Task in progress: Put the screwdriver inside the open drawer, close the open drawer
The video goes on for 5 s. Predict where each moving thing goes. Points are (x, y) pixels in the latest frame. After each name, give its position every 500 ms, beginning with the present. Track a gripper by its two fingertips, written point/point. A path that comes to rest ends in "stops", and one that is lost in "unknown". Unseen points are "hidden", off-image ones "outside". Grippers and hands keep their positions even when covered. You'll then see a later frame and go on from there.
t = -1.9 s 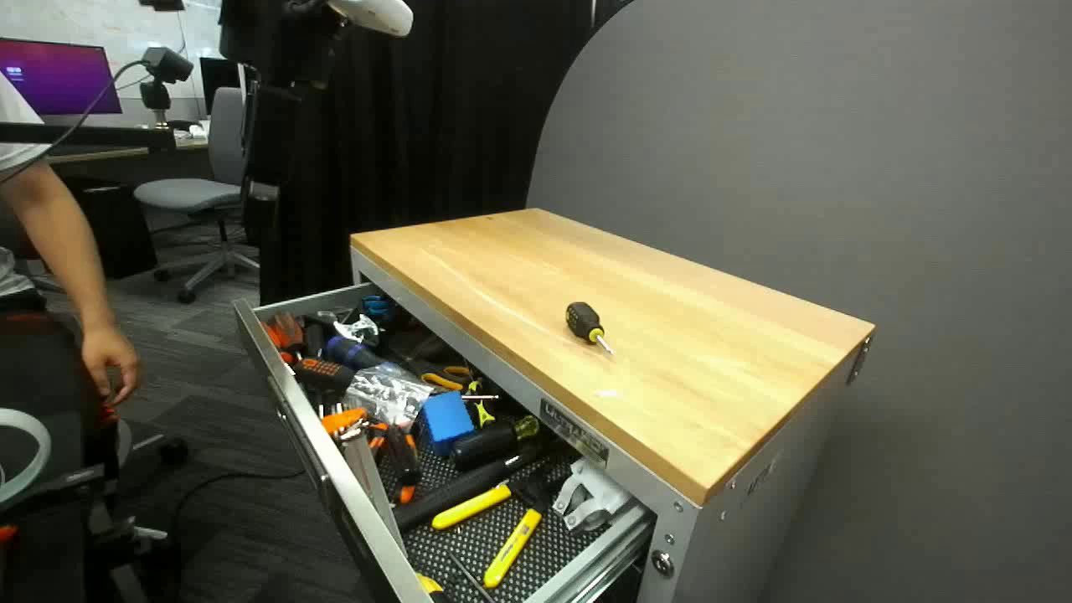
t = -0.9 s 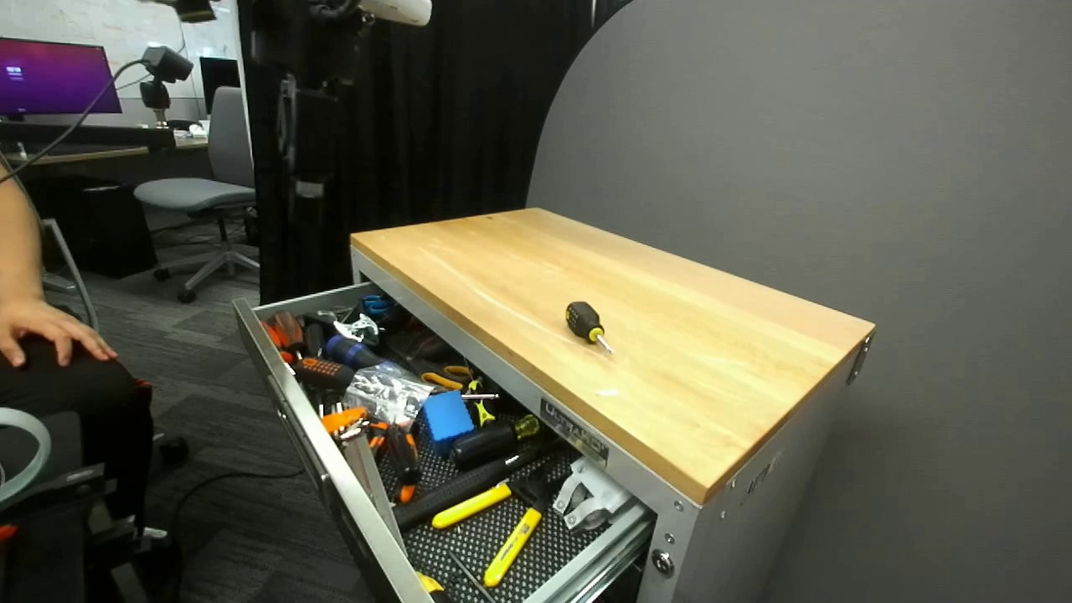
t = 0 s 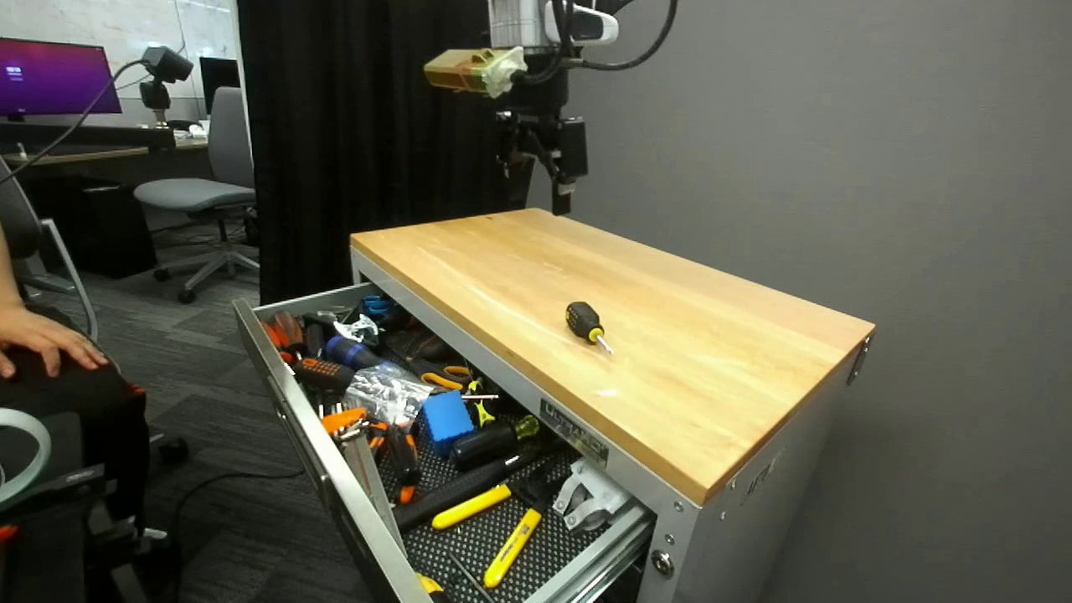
stubby black and yellow screwdriver: (586, 325) (586, 325) (586, 325) (586, 325) (586, 325) (582, 324) (568, 323) (547, 335) (531, 382) (534, 452) (536, 494)
gripper: (562, 215)/(520, 201) (598, 259)/(551, 243) (607, 297)/(560, 278) (620, 309)/(571, 288) (621, 333)/(572, 310) (609, 340)/(575, 321) (601, 339)/(569, 320) (570, 344)/(540, 322) (541, 400)/(518, 368) (534, 434)/(511, 388) (528, 490)/(514, 430)

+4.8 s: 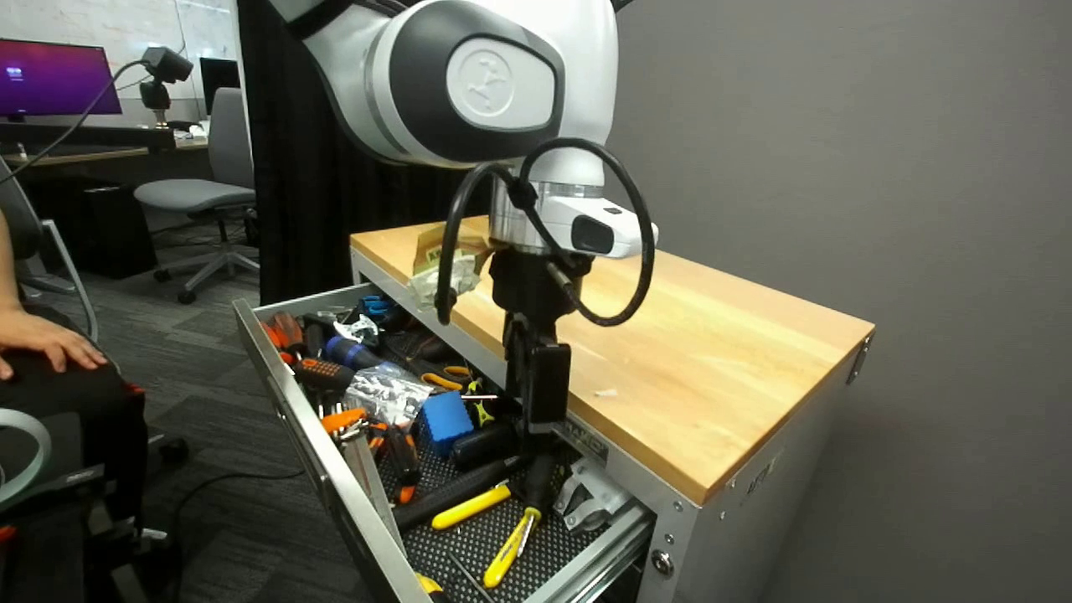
stubby black and yellow screwdriver: (536, 494) (536, 494) (536, 494) (536, 494) (536, 494) (536, 494) (539, 492) (561, 477) (585, 462) hidden hidden
wide metal tool drawer: (432, 446) (432, 446) (432, 446) (432, 446) (432, 446) (432, 446) (435, 445) (454, 441) (475, 436) (489, 432) (497, 428)
gripper: (535, 454)/(516, 402) (488, 550)/(486, 474) outside/(447, 531) outside/(409, 575) outside outside outside outside (496, 591)/(496, 591) (537, 550)/(538, 549) (557, 527)/(557, 526)

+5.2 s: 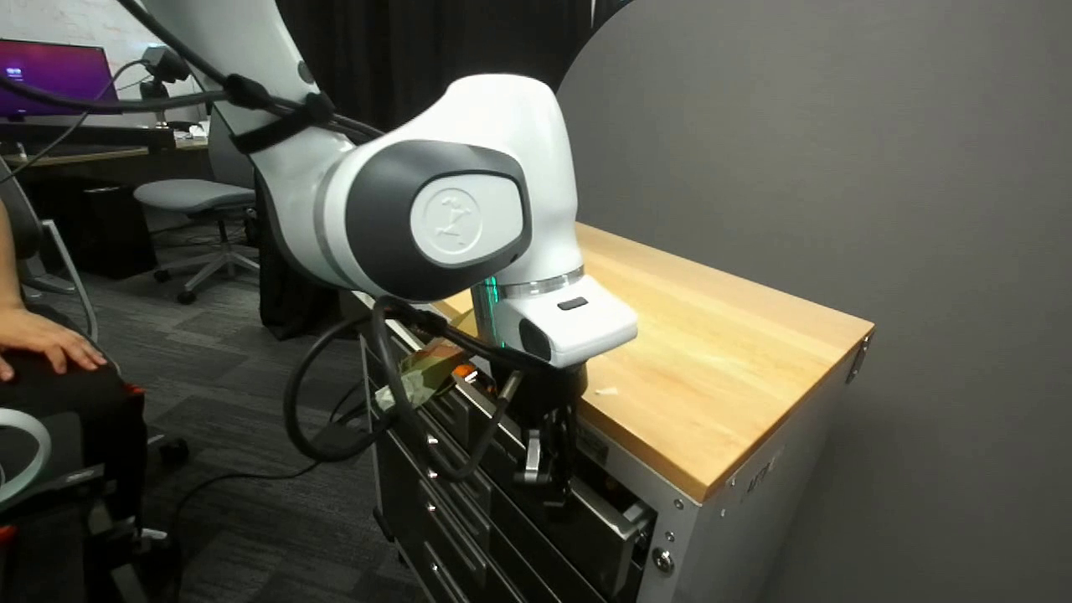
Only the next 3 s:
gripper: (560, 521)/(560, 520) (552, 499)/(555, 492) (523, 360)/(523, 360) (445, 320)/(445, 320) (386, 338)/(386, 338) (410, 301)/(406, 297) (437, 271)/(413, 253)

